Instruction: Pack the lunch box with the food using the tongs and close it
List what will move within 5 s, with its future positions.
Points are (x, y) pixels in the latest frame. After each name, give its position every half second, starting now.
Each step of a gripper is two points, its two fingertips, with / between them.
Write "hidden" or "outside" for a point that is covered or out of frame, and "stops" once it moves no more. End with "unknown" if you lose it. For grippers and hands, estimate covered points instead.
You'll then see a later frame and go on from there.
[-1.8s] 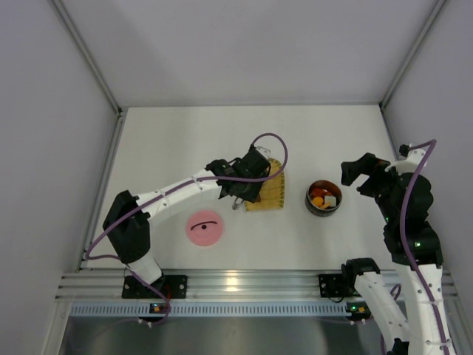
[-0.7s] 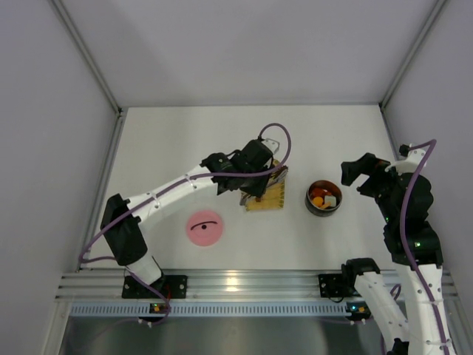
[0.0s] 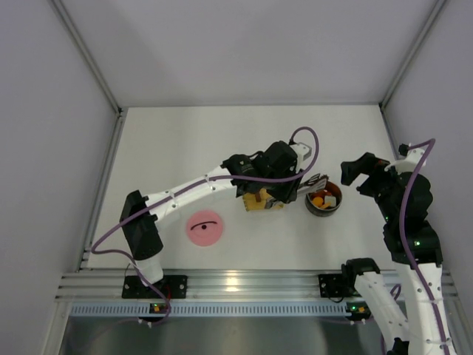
metal tongs: (296, 192) (298, 195) (297, 193) (260, 176) (250, 178) (251, 181) (251, 183) (252, 185) (254, 183) (284, 187) (296, 194)
dark brown food piece: (322, 179) (320, 184) (320, 196) stops
small red sausage piece: hidden hidden hidden (261, 169) hidden hidden hidden hidden (266, 169) (305, 173) (319, 180)
robot's left gripper: (287, 194)/(295, 198) (289, 197)/(297, 202) (290, 195)/(300, 201) (258, 169)/(270, 173) (242, 177)/(253, 180) (243, 181)/(254, 184) (243, 184)/(254, 187) (245, 186)/(251, 188) (249, 185)/(255, 187) (283, 187)/(289, 190) (290, 197)/(296, 200)

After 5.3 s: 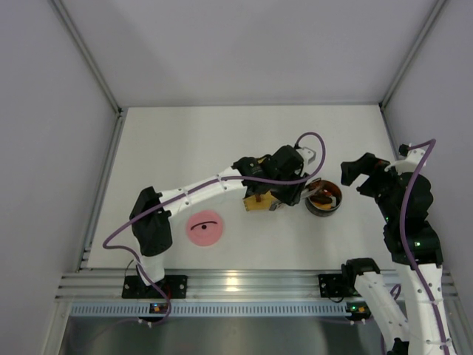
metal tongs: (297, 196) (296, 192) (255, 204) (239, 212) (240, 215) (242, 217) (242, 218) (268, 199) (301, 201) (300, 197) (296, 193)
reddish-brown meat strip: (257, 196) (257, 196) (257, 196) (257, 196) (257, 196) hidden hidden (292, 179) (325, 187) stops
robot's left gripper: (290, 196)/(298, 202) (287, 193)/(297, 199) (247, 191)/(259, 195) (229, 212)/(241, 217) (234, 214)/(245, 219) (234, 215)/(244, 220) (237, 217)/(244, 219) (260, 201)/(266, 204) (297, 202)/(303, 205) (300, 201)/(307, 205) (298, 198)/(306, 203)

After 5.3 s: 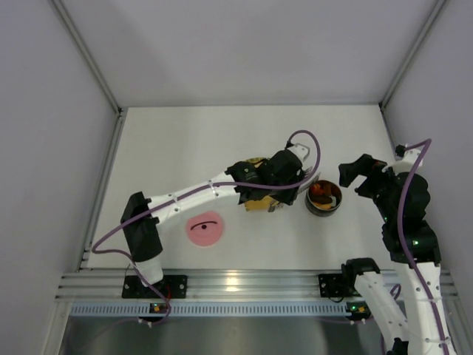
metal tongs: (294, 191) (248, 201) (234, 216) (235, 219) (237, 215) (238, 211) (239, 204) (240, 202) (243, 202) (250, 200) (254, 195)
robot's left gripper: (285, 192)/(295, 197) (239, 202)/(250, 205) (228, 217)/(239, 219) (231, 220)/(242, 221) (229, 217)/(240, 218) (229, 215)/(240, 216) (231, 205)/(242, 206) (233, 205)/(244, 206) (234, 208)/(245, 209) (241, 205)/(252, 206) (247, 199)/(258, 200)

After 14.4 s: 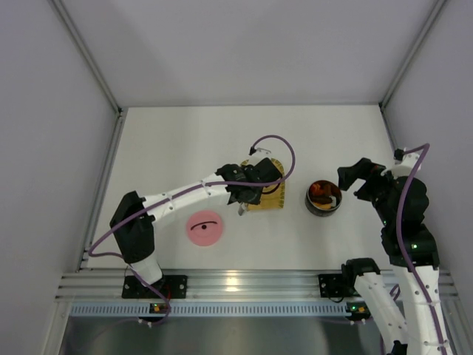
metal tongs: (259, 192) (274, 189) (297, 194) (310, 203) (310, 203) (310, 203) (307, 199) (301, 190) (269, 181) stops
orange fried food piece: hidden hidden (313, 172) hidden hidden hidden hidden (324, 193) stops
robot's left gripper: (243, 193)/(252, 196) (263, 190)/(272, 193) (289, 197)/(297, 201) (302, 206)/(310, 210) (302, 207)/(310, 212) (300, 206)/(310, 212) (299, 205)/(310, 211) (290, 187)/(303, 194) (248, 183)/(261, 186) (254, 183)/(267, 186) (253, 185)/(266, 188)

